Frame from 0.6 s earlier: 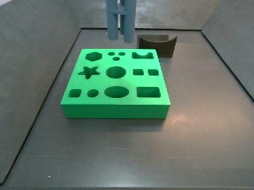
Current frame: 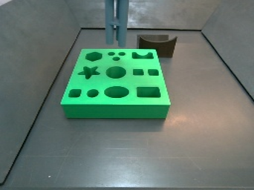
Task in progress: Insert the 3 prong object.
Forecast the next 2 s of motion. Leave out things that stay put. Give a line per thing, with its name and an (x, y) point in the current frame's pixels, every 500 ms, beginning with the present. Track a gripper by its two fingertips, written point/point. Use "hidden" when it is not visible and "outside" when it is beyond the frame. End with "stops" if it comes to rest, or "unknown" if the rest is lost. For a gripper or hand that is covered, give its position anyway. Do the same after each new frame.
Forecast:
blue three-prong peg: (117, 19) (120, 20) (122, 21) (121, 24) (115, 28)
robot gripper: outside outside outside (110, 7)/(133, 10) (103, 17)/(125, 21)

